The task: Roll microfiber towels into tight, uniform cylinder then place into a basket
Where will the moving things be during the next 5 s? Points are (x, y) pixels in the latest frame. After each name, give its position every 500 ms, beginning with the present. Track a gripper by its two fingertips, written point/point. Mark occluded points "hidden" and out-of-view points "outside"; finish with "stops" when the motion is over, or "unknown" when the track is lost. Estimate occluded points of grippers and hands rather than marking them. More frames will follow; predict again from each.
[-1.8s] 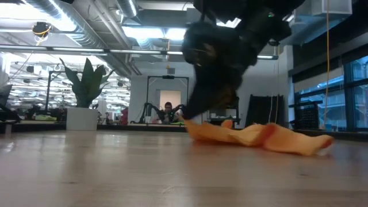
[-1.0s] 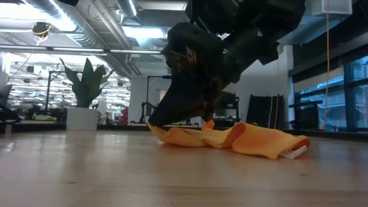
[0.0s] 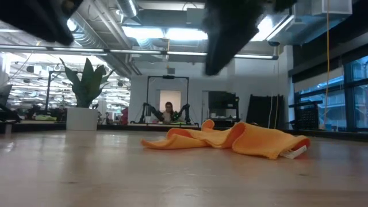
orange microfiber towel: (235, 140) (235, 140) (235, 140) (235, 140) (231, 139) (216, 138) (207, 137) (201, 137) (199, 123) (183, 103) (159, 85)
robot's left gripper: (69, 39)/(57, 36) (123, 87)/(118, 88) (149, 128)/(146, 131) (144, 142)/(141, 146) (138, 148)/(138, 148) (119, 120)/(119, 120) (116, 114)/(116, 114) (116, 114)/(116, 114) (111, 105)/(111, 105) (99, 40)/(99, 40) outside
robot's right gripper: (206, 76)/(202, 77) (286, 63)/(272, 66) (316, 49)/(297, 55) (309, 49)/(291, 54) (306, 47)/(289, 53) (289, 85)/(270, 83) (265, 158)/(245, 144) (243, 156)/(235, 148) (246, 139)/(245, 138) (224, 41)/(224, 41) (210, 7)/(210, 7)

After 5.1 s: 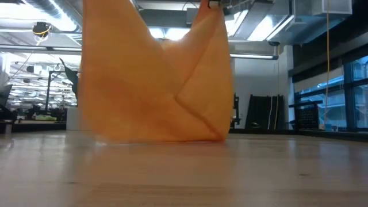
orange microfiber towel: (154, 82) (159, 83) (185, 81) (178, 71) (170, 70) (171, 92) (166, 113) (158, 126) (151, 133) (154, 135) (154, 139)
robot's left gripper: outside outside (126, 10)/(126, 10) (123, 22)/(123, 22) (117, 26)/(117, 26) (116, 38)/(116, 38) (74, 75)/(74, 75) (26, 108)/(26, 108) outside (12, 122)/(12, 122) (8, 123)/(8, 123)
robot's right gripper: (211, 8)/(211, 8) (213, 23)/(213, 23) (222, 14)/(222, 14) (229, 10)/(229, 10) (223, 23)/(223, 23) (230, 55)/(230, 55) (236, 75)/(236, 75) (243, 101)/(243, 101) (248, 118)/(247, 118) (257, 121)/(255, 121) (259, 115)/(255, 116)

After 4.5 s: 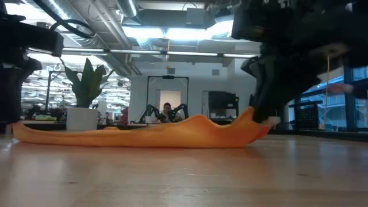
orange microfiber towel: (154, 135) (154, 138) (161, 141) (167, 143) (175, 140) (195, 139) (221, 137) (245, 135) (251, 136) (255, 138) (258, 142)
robot's left gripper: (12, 122)/(12, 122) (8, 123)/(8, 123) (8, 123)/(8, 123) (3, 124)/(3, 124) (73, 84)/(73, 84) (181, 76)/(181, 76) (246, 73)/(246, 73) (278, 53)/(278, 53) (283, 46)/(283, 46) (282, 47)/(282, 47) (278, 53)/(280, 52)
robot's right gripper: (254, 121)/(252, 120) (259, 115)/(255, 116) (265, 115)/(262, 116) (284, 118)/(269, 121) (261, 101)/(253, 101) (265, 69)/(259, 71) (267, 65)/(262, 68) (283, 89)/(278, 89) (281, 83)/(276, 84) stops

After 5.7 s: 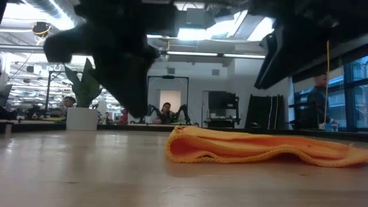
robot's left gripper: (145, 115)/(140, 118) (104, 63)/(100, 63) (95, 31)/(90, 30) (89, 28)/(84, 26) (89, 28)/(84, 26) (90, 28)/(85, 26) stops
robot's right gripper: (263, 86)/(258, 87) (195, 100)/(196, 98) (178, 118)/(180, 114) (177, 127)/(178, 123) (178, 128)/(180, 125) (179, 135)/(180, 132) (184, 128)/(184, 128) (223, 121)/(223, 121) (247, 115)/(247, 115) (248, 119)/(247, 117) (229, 106)/(232, 105)

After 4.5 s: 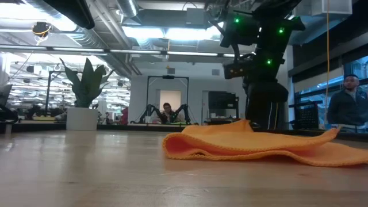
orange microfiber towel: (259, 144) (259, 146) (250, 147) (197, 145) (184, 144) stops
robot's left gripper: (92, 27)/(87, 25) (92, 27)/(87, 25) (92, 27)/(87, 25) (92, 27)/(87, 25) (85, 31)/(79, 29) (90, 85)/(77, 86) (99, 111)/(87, 113) (105, 118)/(90, 120) (102, 117)/(90, 119) (106, 114)/(89, 117) (112, 143)/(93, 155)
robot's right gripper: (248, 119)/(247, 117) (229, 106)/(232, 105) (221, 141)/(222, 140) (169, 141)/(172, 139) (171, 80)/(170, 81) (249, 80)/(228, 81) (264, 73)/(239, 77) stops

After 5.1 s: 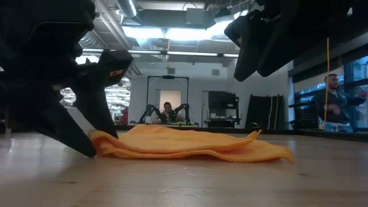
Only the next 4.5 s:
orange microfiber towel: (186, 144) (187, 145) (197, 141) (190, 131) (190, 129) (179, 122) (160, 112) (147, 115) (124, 124) (104, 122)
robot's left gripper: (115, 143)/(97, 154) (103, 159)/(100, 161) (137, 129)/(137, 129) (154, 103)/(154, 103) (153, 102)/(153, 102) (143, 83)/(143, 83) (130, 56)/(130, 56) (98, 61)/(98, 61) (45, 106)/(45, 106) (13, 108)/(13, 108)
robot's right gripper: (262, 73)/(239, 78) (266, 83)/(242, 86) (238, 123)/(220, 114) (211, 141)/(203, 125) (218, 146)/(207, 129) (222, 148)/(212, 131) (234, 155)/(222, 137) (230, 150)/(226, 143) (225, 137)/(224, 136) (183, 111)/(183, 111)

